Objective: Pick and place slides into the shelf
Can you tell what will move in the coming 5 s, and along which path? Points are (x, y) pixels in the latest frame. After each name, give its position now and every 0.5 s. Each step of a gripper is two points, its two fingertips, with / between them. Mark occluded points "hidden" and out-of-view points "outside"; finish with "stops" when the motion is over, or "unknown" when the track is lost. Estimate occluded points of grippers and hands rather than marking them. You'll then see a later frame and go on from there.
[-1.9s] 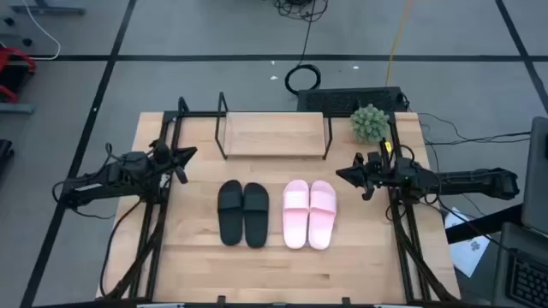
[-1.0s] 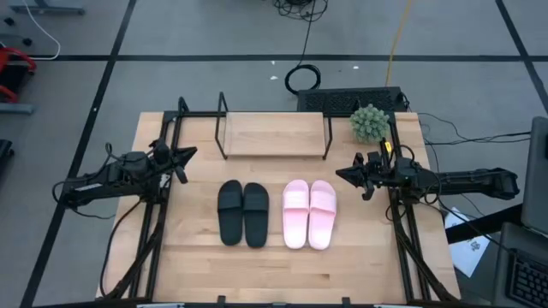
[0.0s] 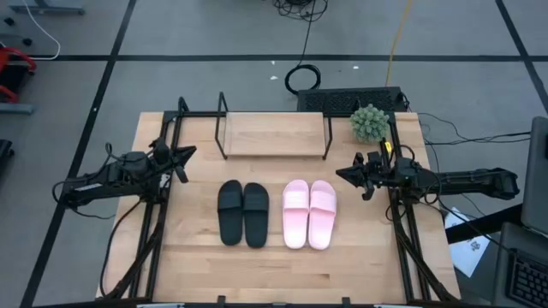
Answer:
robot's left gripper: (197, 148)/(198, 149) (194, 140)/(194, 141) (191, 135)/(191, 136) (165, 125)/(165, 126) (195, 142)/(195, 144) (205, 220)/(205, 221) (218, 246)/(219, 247) (222, 233)/(223, 234) (239, 229)/(243, 230) (241, 232)/(250, 236) (241, 230)/(247, 233)
robot's right gripper: (335, 172)/(335, 172) (347, 158)/(347, 158) (349, 157)/(349, 157) (356, 162)/(356, 162) (359, 162)/(359, 162) (352, 161)/(352, 161) (353, 161)/(353, 161) (353, 164)/(353, 164) (360, 183)/(360, 183) stops

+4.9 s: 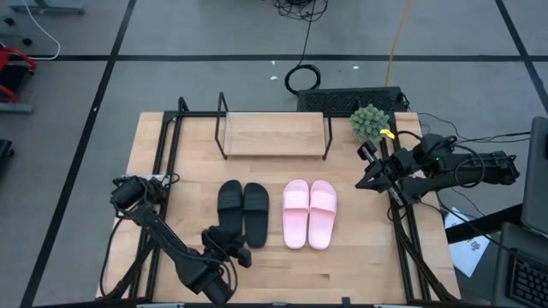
robot's left gripper: (241, 231)/(248, 234) (240, 229)/(246, 231) (241, 232)/(247, 232) (229, 222)/(236, 224) (228, 213)/(233, 218) (231, 212)/(235, 218) (227, 209)/(231, 215) (225, 208)/(229, 214) (225, 213)/(229, 219) (232, 211)/(237, 216) (223, 221)/(230, 223)
robot's right gripper: (357, 185)/(357, 185) (357, 186)/(357, 186) (356, 186)/(356, 186) (356, 186)/(356, 186) (356, 186)/(356, 186) (350, 182)/(350, 182) (347, 182)/(347, 182) (340, 189)/(340, 189) (340, 189)/(340, 189) (340, 189)/(340, 189) (344, 185)/(344, 185)

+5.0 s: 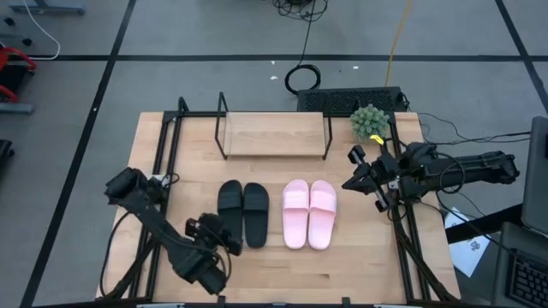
robot's left gripper: (223, 221)/(230, 223) (236, 229)/(242, 229) (242, 229)/(248, 228) (224, 207)/(229, 206) (216, 185)/(218, 183) (234, 209)/(235, 208) (249, 228)/(250, 226) (246, 231)/(249, 230) (223, 216)/(228, 215) (225, 218)/(231, 223) (226, 220)/(231, 226)
robot's right gripper: (344, 185)/(344, 185) (345, 184)/(345, 184) (345, 185)/(345, 185) (344, 186)/(344, 186) (347, 184)/(347, 184) (348, 183)/(348, 183) (348, 183)/(348, 183) (336, 190)/(336, 190) (318, 213)/(318, 213) (314, 199)/(314, 199) (314, 198)/(314, 198)

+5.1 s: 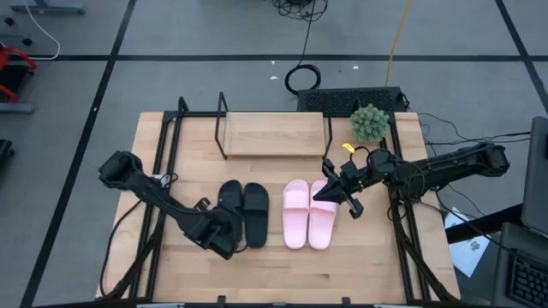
black slide sandal: (230, 212) (230, 212) (230, 212) (230, 210) (227, 209) (224, 206) (227, 208) (230, 209) (235, 210) (241, 175) (247, 140)
robot's left gripper: (225, 217)/(229, 222) (223, 210)/(227, 216) (228, 205)/(232, 211) (227, 200)/(231, 205) (225, 199)/(229, 204) (225, 198)/(226, 200) (224, 200)/(224, 200) (225, 195)/(225, 195) (230, 198)/(230, 198) (246, 181)/(246, 181) (242, 127)/(242, 127)
robot's right gripper: (313, 198)/(313, 198) (313, 198)/(313, 198) (313, 199)/(313, 199) (313, 199)/(313, 199) (312, 199)/(312, 199) (312, 200)/(312, 200) (311, 199)/(311, 199) (311, 199)/(311, 199) (311, 198)/(311, 198) (312, 190)/(312, 190) (309, 177)/(309, 177)

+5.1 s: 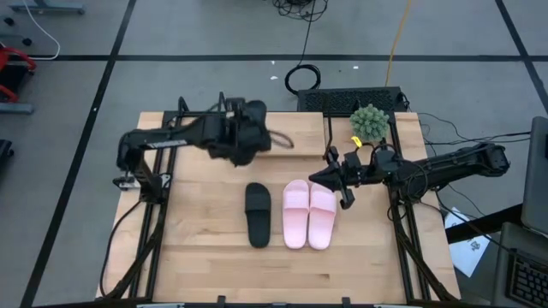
black slide sandal: (248, 133) (246, 124) (243, 125) (239, 127) (238, 126) (237, 127) (237, 130) stops
robot's left gripper: (247, 119)/(247, 119) (247, 109)/(247, 109) (244, 112)/(244, 112) (238, 116)/(238, 116) (237, 119)/(237, 119) (239, 116)/(239, 116) (237, 119)/(237, 119) (235, 121)/(236, 123) (235, 120)/(236, 126) (237, 117)/(239, 127) (245, 156)/(248, 167)
robot's right gripper: (309, 177)/(309, 177) (310, 157)/(310, 157) (312, 146)/(312, 146) (312, 145)/(312, 145) (312, 145)/(312, 145) (311, 146)/(311, 146) stops

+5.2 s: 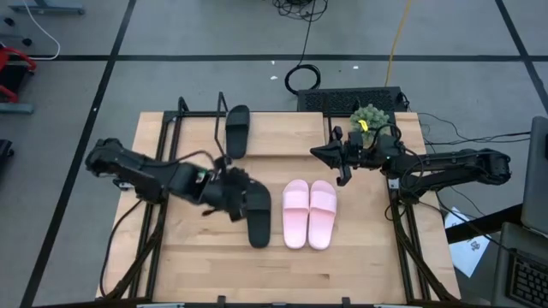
black slide sandal: (258, 215) (258, 215) (258, 215) (258, 215) (258, 215) (258, 214) (259, 214) (262, 204) (268, 168) (268, 135) (269, 131)
robot's left gripper: (249, 178)/(252, 190) (256, 218)/(259, 229) (255, 209)/(260, 220) (254, 209)/(259, 219) (257, 209)/(261, 219) (255, 200)/(259, 209) (256, 202)/(257, 204) (255, 199)/(255, 199) (260, 150)/(260, 150) (271, 116)/(271, 116) (271, 113)/(271, 113)
robot's right gripper: (311, 151)/(311, 151) (310, 160)/(310, 160) (311, 175)/(311, 175) (311, 175)/(311, 175) (311, 175)/(311, 175) (311, 179)/(311, 179) (311, 179)/(311, 179) (310, 180)/(310, 180) (315, 174)/(315, 174) (314, 161)/(314, 161) (315, 137)/(315, 137)

